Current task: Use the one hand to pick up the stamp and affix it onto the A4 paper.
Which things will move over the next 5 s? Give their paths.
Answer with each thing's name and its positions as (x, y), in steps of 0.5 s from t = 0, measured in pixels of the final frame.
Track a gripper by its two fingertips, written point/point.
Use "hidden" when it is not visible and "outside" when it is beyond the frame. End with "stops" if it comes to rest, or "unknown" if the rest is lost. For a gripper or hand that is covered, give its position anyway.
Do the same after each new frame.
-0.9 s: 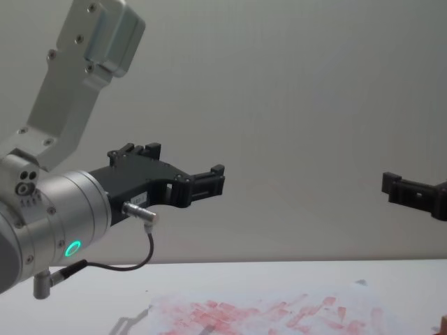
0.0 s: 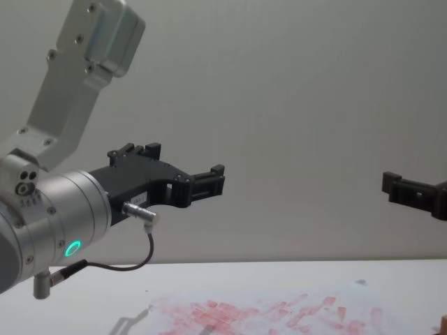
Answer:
wooden stamp: (446, 328) (446, 328) (446, 328) (446, 328) (446, 328) (446, 328) (446, 327) (446, 327) (438, 311) (398, 271) (345, 282)
right gripper: (387, 185)/(446, 165) (395, 189)/(446, 169) outside outside outside (441, 331)/(446, 311) outside outside outside (392, 266)/(410, 261) (340, 276)/(359, 272)

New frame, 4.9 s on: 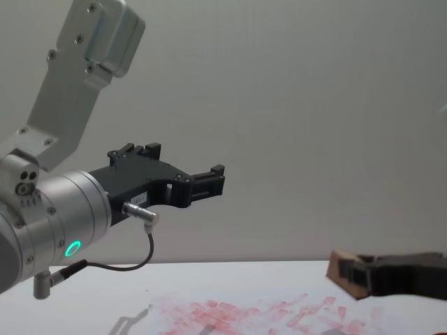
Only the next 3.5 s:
wooden stamp: (349, 276) (331, 307) (315, 332) (317, 319) (344, 278) (373, 275) (404, 297) (434, 319)
right gripper: (343, 269)/(362, 265) (327, 306)/(346, 302) (313, 334)/(332, 329) (315, 319)/(333, 312) (340, 273)/(358, 268) outside outside outside

